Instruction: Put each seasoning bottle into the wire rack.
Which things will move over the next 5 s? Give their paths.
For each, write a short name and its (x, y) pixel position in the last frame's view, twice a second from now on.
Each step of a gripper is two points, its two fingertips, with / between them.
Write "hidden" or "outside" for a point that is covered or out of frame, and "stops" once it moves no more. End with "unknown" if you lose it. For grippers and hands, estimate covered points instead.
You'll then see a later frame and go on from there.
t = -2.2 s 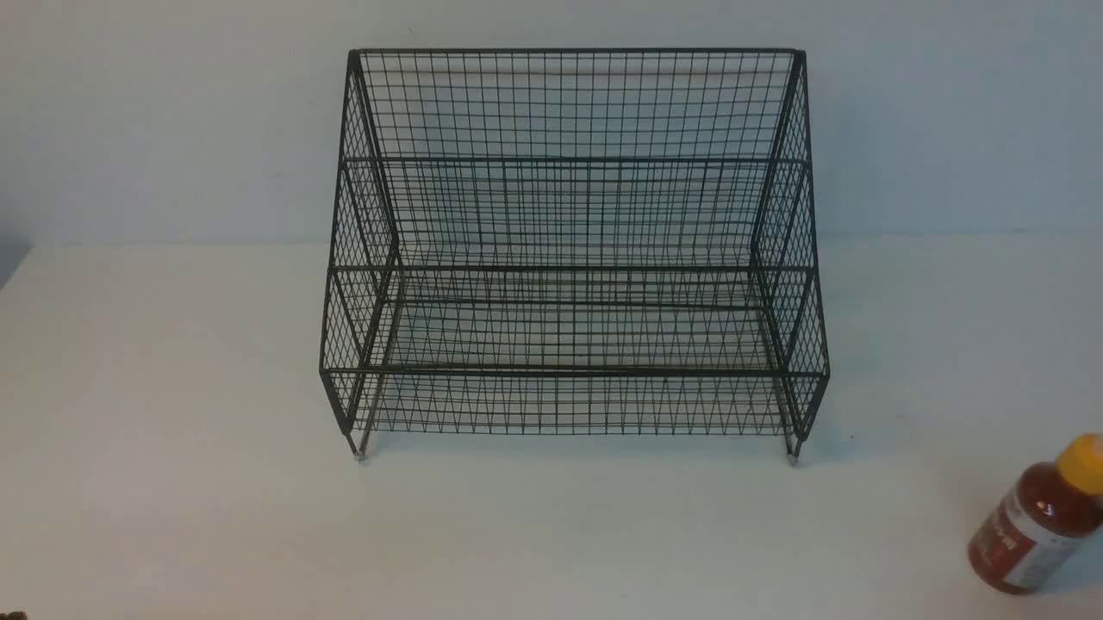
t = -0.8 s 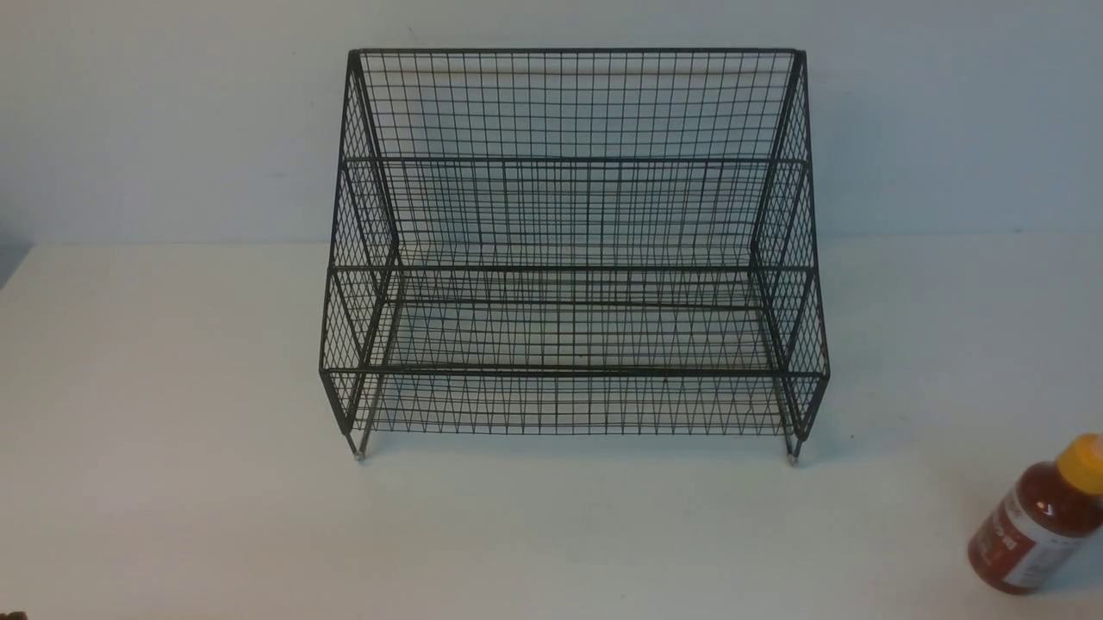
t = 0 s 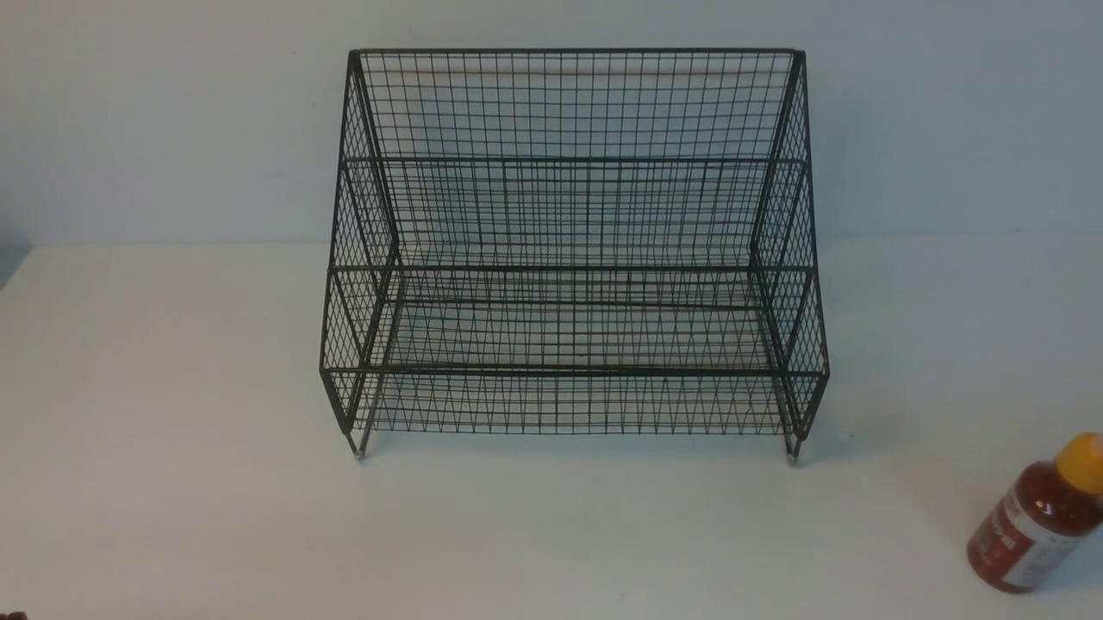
red sauce bottle with yellow cap: (1041, 517) (1041, 517) (1041, 517) (1041, 517) (1049, 530) (1058, 546) (1057, 397) (912, 252) (742, 277) (737, 312) (727, 338)
robot's right gripper: outside outside (1093, 420)/outside (1058, 425)/outside (1017, 446)/outside (1053, 467)/(1097, 471) outside (933, 113)/(973, 126) (711, 187)/(751, 185) (711, 260)/(748, 255) (706, 261)/(790, 246)

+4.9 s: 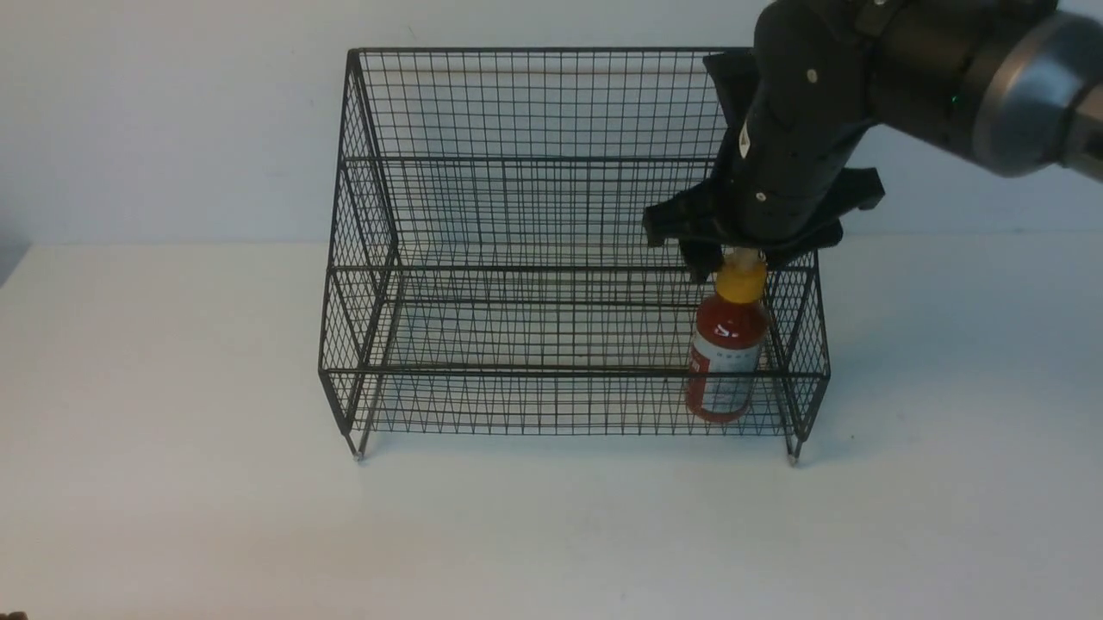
robot's right gripper: (704, 265)/(767, 255) (718, 49)/(826, 26) outside outside outside outside outside outside stops

